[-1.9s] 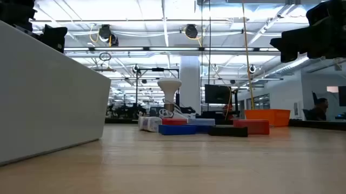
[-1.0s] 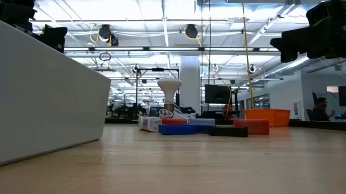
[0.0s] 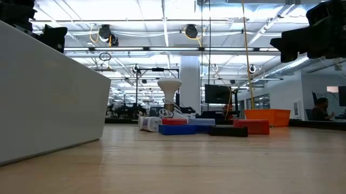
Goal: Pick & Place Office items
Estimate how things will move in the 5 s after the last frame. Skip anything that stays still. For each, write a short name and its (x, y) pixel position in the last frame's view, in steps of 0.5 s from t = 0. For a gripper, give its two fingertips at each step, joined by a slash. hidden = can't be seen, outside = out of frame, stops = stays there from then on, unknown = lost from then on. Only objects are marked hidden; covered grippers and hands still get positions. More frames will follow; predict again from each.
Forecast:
robot's right gripper: (279, 45)/(270, 51) (279, 46)/(270, 51) (279, 33)/(271, 44) (281, 5)/(272, 21) (269, 19)/(263, 33) outside (252, 77)/(250, 81) (256, 111)/(251, 110) (254, 118)/(249, 118) stops

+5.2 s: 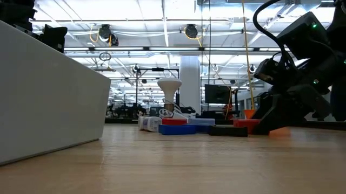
red charger block: (251, 127) (251, 127) (251, 127) (251, 127) (250, 122) (248, 112) (245, 100) (244, 80) (243, 58) (248, 29) (258, 11)
robot's left gripper: (66, 30)/(30, 10) (66, 30)/(30, 10) (66, 30)/(30, 10) (66, 30)/(30, 10) (66, 30)/(30, 10) (66, 30)/(30, 10) (66, 30)/(30, 10) (66, 30)/(30, 10) (66, 30)/(30, 10) (66, 30)/(30, 10) outside
robot's right gripper: (254, 118)/(250, 118) (254, 118)/(250, 118) (254, 118)/(250, 118) (254, 118)/(250, 118) (254, 117)/(249, 116) (249, 105)/(245, 106) (246, 94)/(243, 97) (244, 78)/(239, 84) (244, 51)/(236, 62) (250, 18)/(238, 34) outside/(243, 19)

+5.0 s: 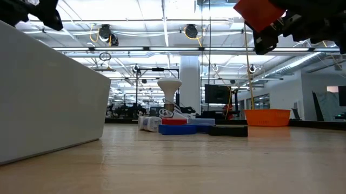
red charger block: (258, 10) (247, 16) (236, 22) (225, 27) (216, 31) (217, 33) (217, 36) (218, 36) (218, 36) (211, 26) (202, 13)
robot's left gripper: outside (78, 8)/outside (107, 45)/(104, 20) (159, 38)/(165, 12) (199, 43)/(211, 18) (206, 41)/(216, 14) (204, 41)/(217, 16) (207, 38)/(222, 15) (213, 44)/(230, 23) (215, 44)/(224, 32) (213, 39)/(220, 30)
robot's right gripper: outside/(243, 19) (249, 10)/(236, 25) (223, 40)/(220, 44) (219, 45)/(219, 44) (218, 37)/(217, 35) (217, 35)/(217, 33) (218, 40)/(219, 38) stops

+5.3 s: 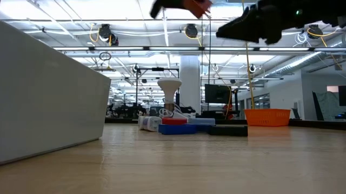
red charger block: (197, 5) (143, 1) (63, 29) hidden hidden hidden hidden hidden hidden hidden hidden
robot's left gripper: (194, 9)/(199, 1) outside (60, 25)/(49, 4) (47, 73)/(41, 56) (52, 76)/(42, 50) (65, 14)/outside outside (97, 27)/(92, 16) (103, 34)/(100, 26) stops
robot's right gripper: (220, 34)/(221, 32) (221, 26)/(223, 26) (221, 26)/(223, 26) (221, 25)/(223, 26) (221, 26)/(223, 26) (219, 21)/(222, 22) (218, 17)/(221, 19) (215, 28)/(219, 31) (210, 59)/(213, 64) (208, 92)/(209, 93) (205, 106)/(204, 106)

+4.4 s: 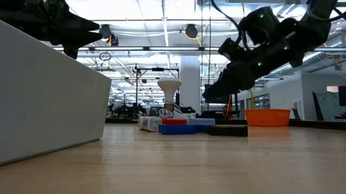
pale blue charger block: (201, 124) (201, 124) (201, 124) (201, 124) (201, 124) (201, 124) (203, 121) (209, 106) (218, 83) (224, 61) (227, 36)
robot's left gripper: (103, 35)/(100, 26) (103, 35)/(100, 26) (103, 35)/(100, 26) (103, 35)/(100, 26) (103, 35)/(100, 26) (103, 35)/(100, 26) (103, 35)/(100, 26) (103, 35)/(100, 26) (103, 34)/(100, 25) (103, 33)/(99, 23) (110, 32)/(106, 21)
robot's right gripper: (209, 89)/(210, 89) (203, 99)/(203, 100) (209, 119)/(208, 118) (209, 117)/(208, 117) (209, 118)/(208, 117) (209, 118)/(208, 117) (209, 118)/(208, 118) (215, 101)/(214, 103) (226, 80)/(224, 84) (229, 52)/(225, 59) (232, 31)/(224, 40)

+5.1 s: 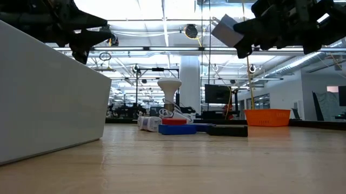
pale blue charger block: (228, 31) (222, 27) (216, 24) (197, 41) (189, 51) (190, 52) (190, 52) (190, 53) (183, 20) hidden hidden
robot's left gripper: (112, 34)/(108, 22) (130, 38)/(129, 24) (165, 32)/(169, 13) (176, 54)/(186, 26) (181, 60)/(192, 33) (184, 56)/(192, 36) (185, 53)/(189, 41) (185, 53)/(189, 43) (180, 26)/(183, 15) outside outside
robot's right gripper: (232, 27)/(224, 37) (237, 11)/(226, 23) (223, 21)/(217, 28) (202, 49)/(199, 48) (198, 53)/(197, 50) (198, 54)/(197, 51) (198, 53)/(197, 50) (198, 54)/(198, 51) (208, 30)/(210, 35) (224, 21)/(224, 29) (228, 19)/(228, 27)

